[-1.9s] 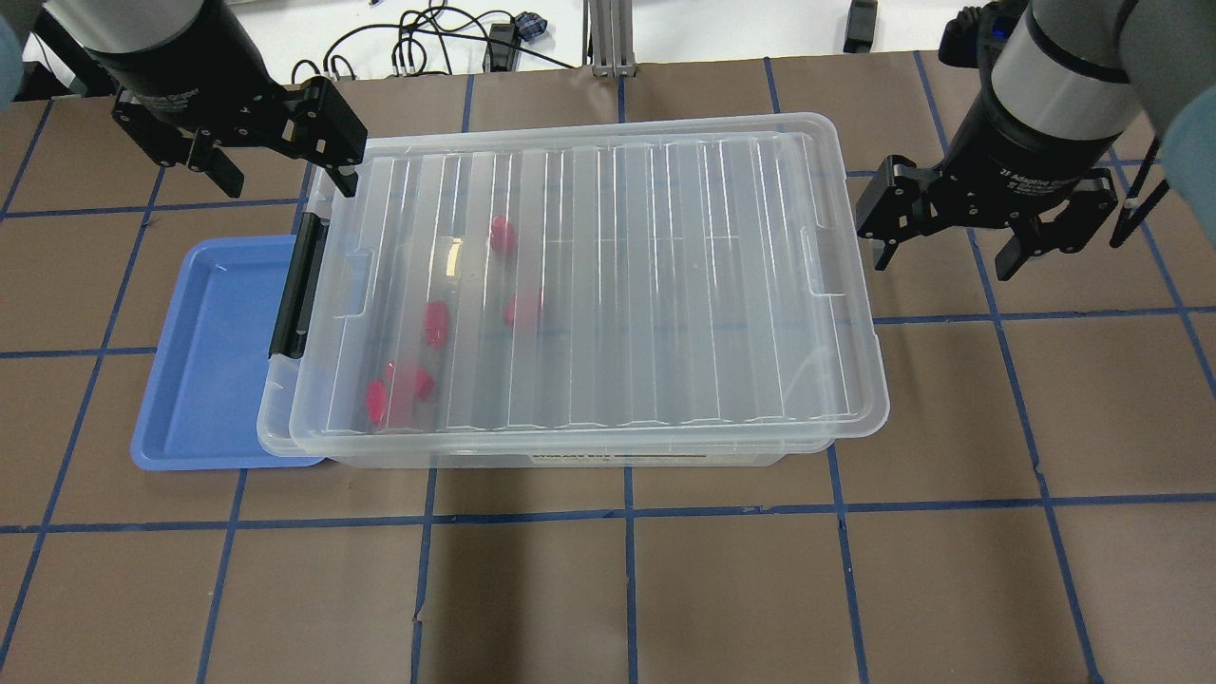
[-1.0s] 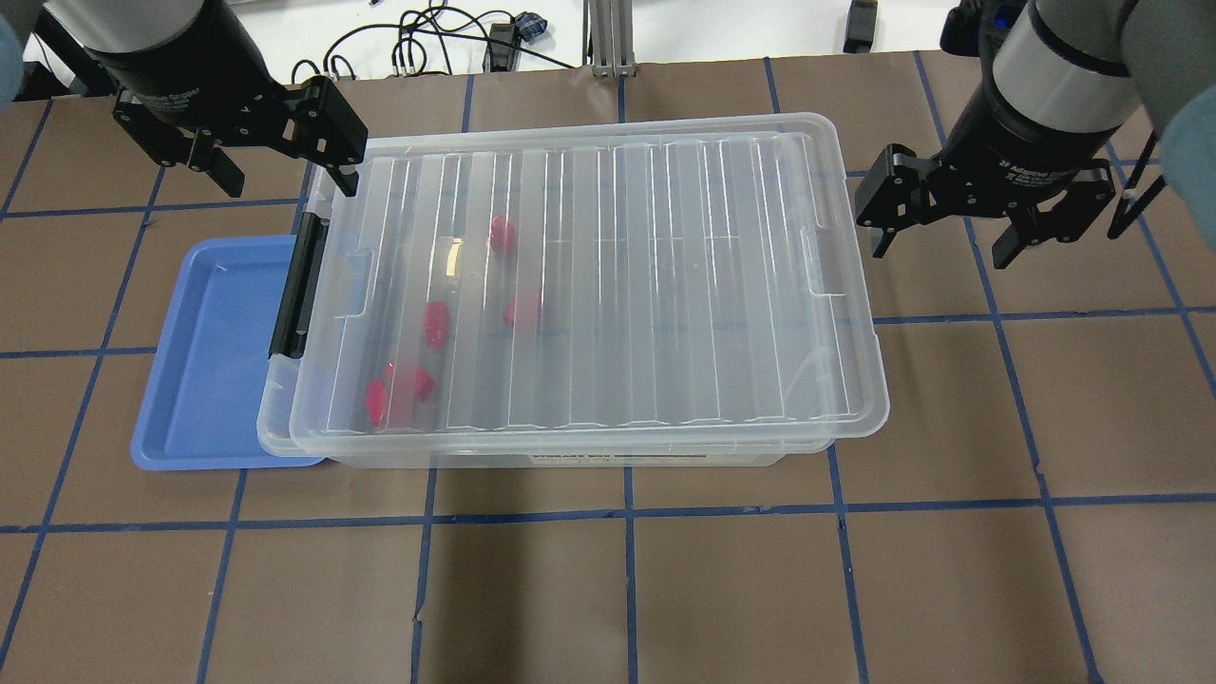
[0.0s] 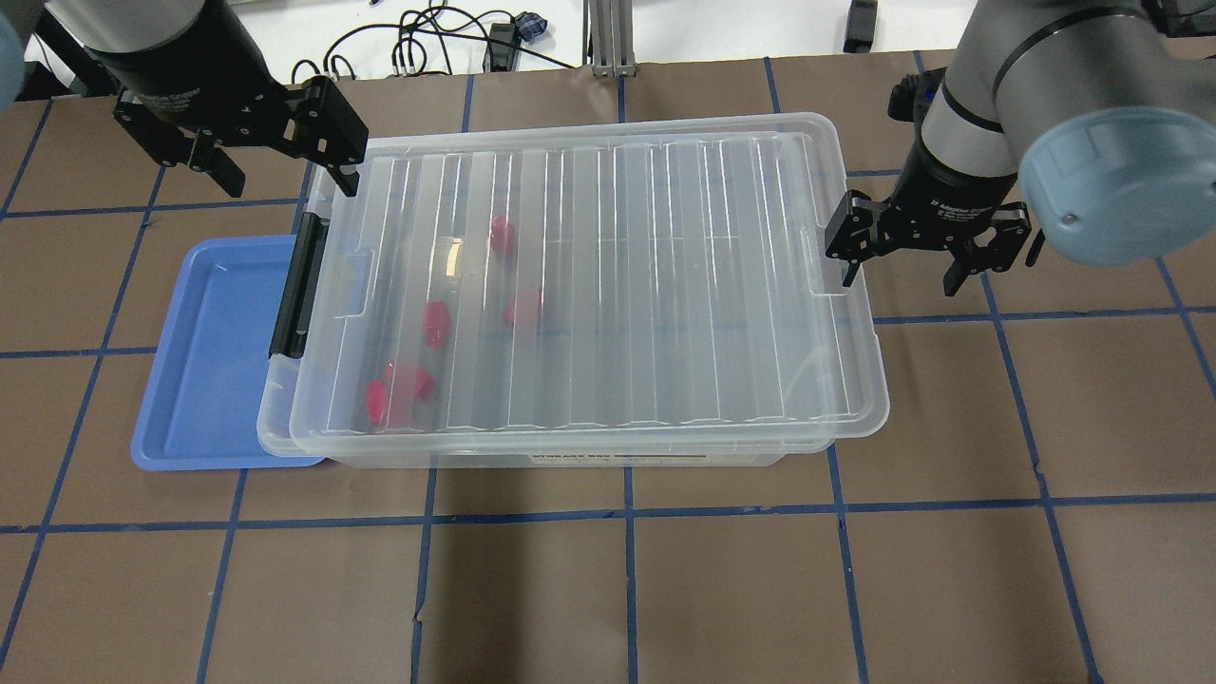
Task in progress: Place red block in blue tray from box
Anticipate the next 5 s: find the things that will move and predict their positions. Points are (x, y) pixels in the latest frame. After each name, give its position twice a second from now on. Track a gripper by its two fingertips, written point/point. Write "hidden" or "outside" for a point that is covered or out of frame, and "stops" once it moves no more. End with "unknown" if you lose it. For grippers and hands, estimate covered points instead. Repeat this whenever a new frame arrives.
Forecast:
clear plastic box lid: (589, 281) (589, 281) (590, 281) (596, 281) (606, 281) (624, 281) (655, 281) (694, 281) (731, 280) (750, 279) (755, 279)
robot's right gripper: (850, 277)/(944, 287) (835, 264)/(920, 272) (837, 273)/(921, 279) (844, 273)/(928, 278) (860, 265)/(944, 270) (874, 257)/(959, 263) (905, 257)/(992, 260) (948, 258)/(1035, 256) (993, 259)/(1080, 254) (1010, 262)/(1096, 255) (1016, 262)/(1102, 255)

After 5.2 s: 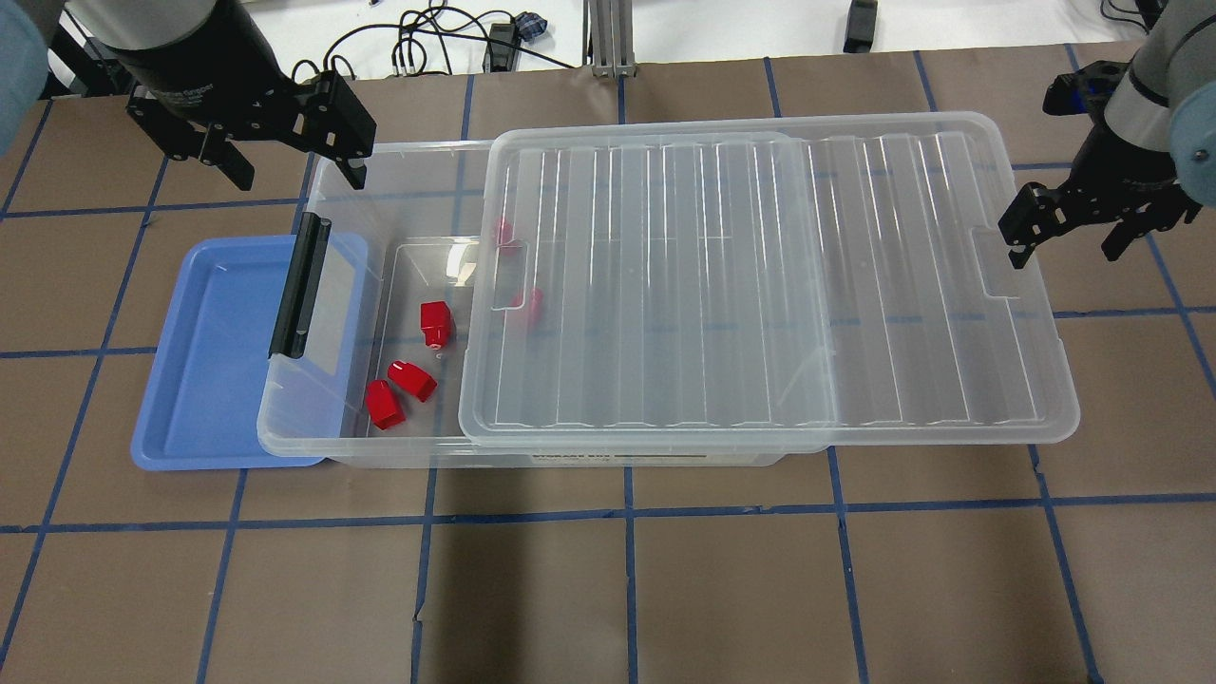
red block: (435, 325) (435, 325) (435, 325) (435, 325) (435, 325) (435, 325) (435, 325) (433, 324) (428, 319) (415, 306) (369, 258)
robot's left gripper: (256, 180)/(358, 178) (294, 204)/(386, 200) (353, 247)/(430, 243) (373, 284)/(445, 279) (384, 297)/(453, 292) (391, 307)/(457, 302) (401, 321)/(465, 318) (421, 321)/(458, 319) (422, 313)/(446, 312) (404, 291)/(430, 289) (354, 252)/(384, 250)
robot's right gripper: (1018, 260)/(1105, 253) (1025, 245)/(1114, 239) (1038, 215)/(1132, 210) (1038, 201)/(1138, 194) (1025, 206)/(1125, 198) (1033, 203)/(1134, 195) (1034, 203)/(1136, 194) (1035, 196)/(1138, 189) (1031, 200)/(1135, 198) stops

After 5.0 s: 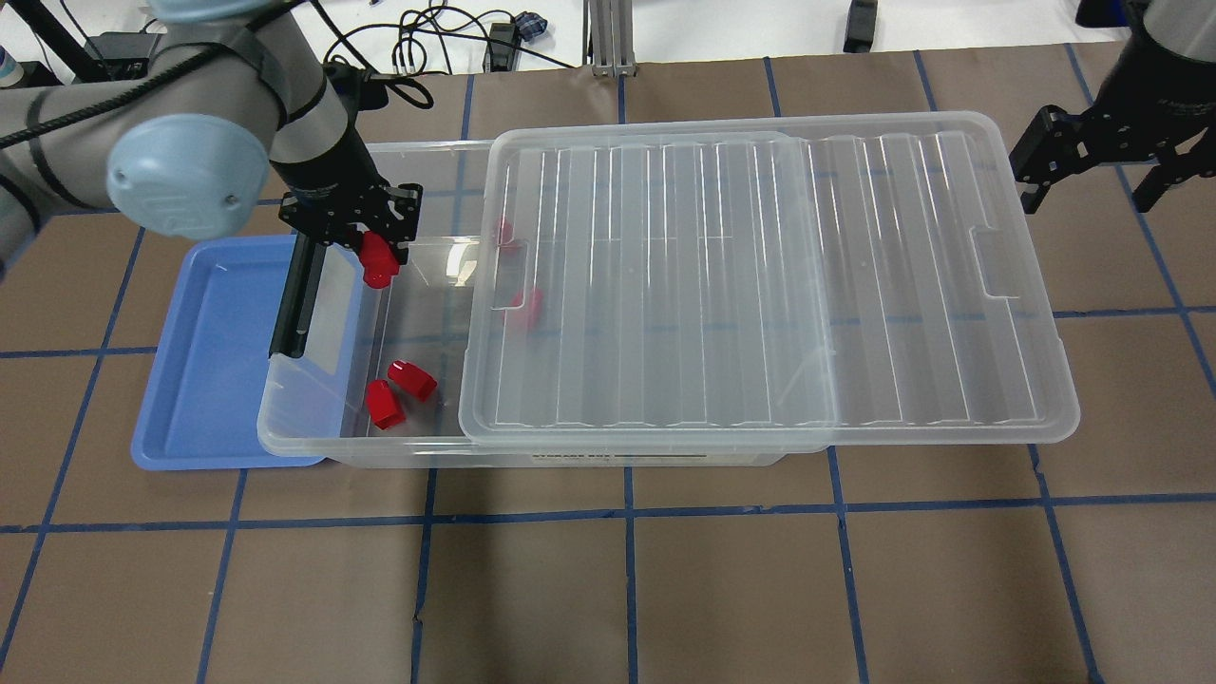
clear plastic box lid: (756, 279) (756, 279) (756, 279) (756, 279) (756, 279) (756, 279) (741, 279) (707, 280) (660, 282) (615, 283) (591, 283)
red block: (376, 258) (253, 259) (184, 302) (216, 326) (247, 342) stops
robot's left gripper: (359, 253)/(389, 251) (220, 258)/(249, 258) (192, 295)/(214, 297) (222, 322)/(245, 325) (192, 301)/(246, 308) (217, 243)/(299, 243) (291, 200)/(390, 202) (268, 198)/(373, 199) (234, 193)/(338, 191) stops
robot's right gripper: (1031, 206)/(1134, 204) (1031, 205)/(1135, 204) (1060, 202)/(1162, 205) (1067, 216)/(1165, 221) (1069, 236)/(1164, 236) (1054, 249)/(1147, 248) (1023, 248)/(1114, 245) (991, 249)/(1080, 242) (945, 248)/(1031, 242) (888, 253)/(972, 250) (867, 255)/(950, 252)

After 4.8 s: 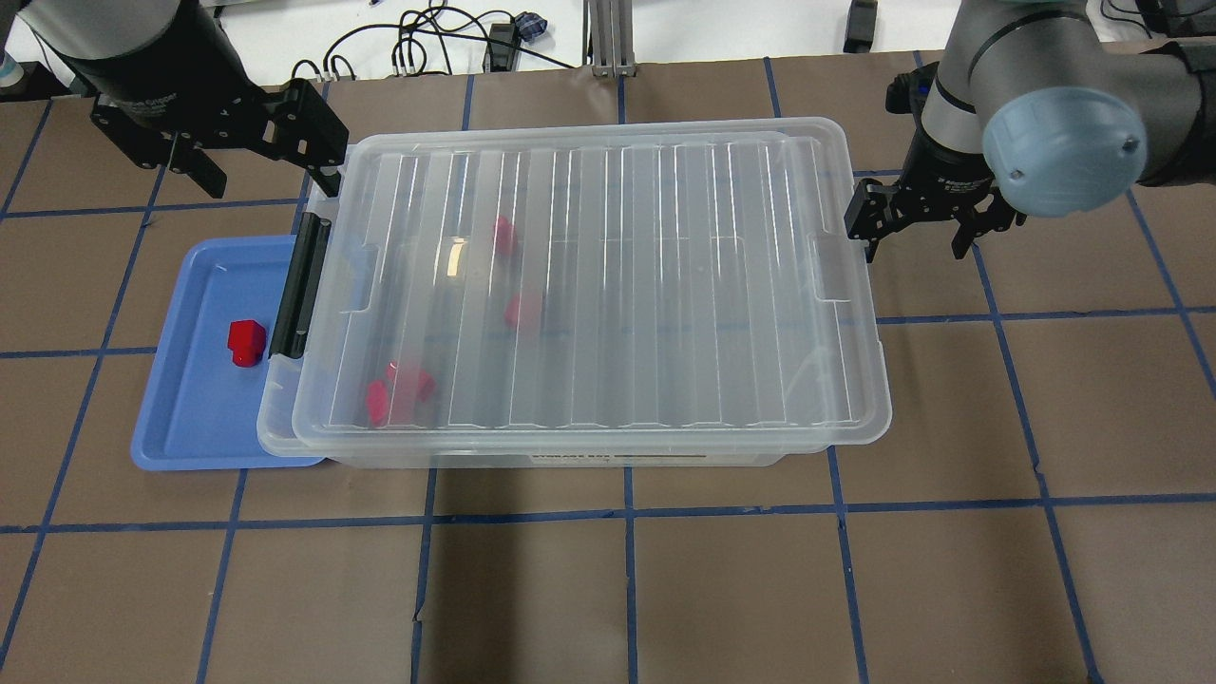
robot's left gripper: (228, 187)/(332, 185) (230, 171)/(334, 168) (242, 189)/(342, 188) (243, 215)/(344, 214) (236, 209)/(338, 208) (244, 220)/(345, 219) stops
robot's right gripper: (872, 254)/(955, 251) (864, 254)/(946, 251) (880, 220)/(967, 217) (898, 211)/(994, 207) (883, 225)/(982, 218) (865, 229)/(964, 225) (869, 243)/(971, 242) (873, 261)/(976, 261) stops

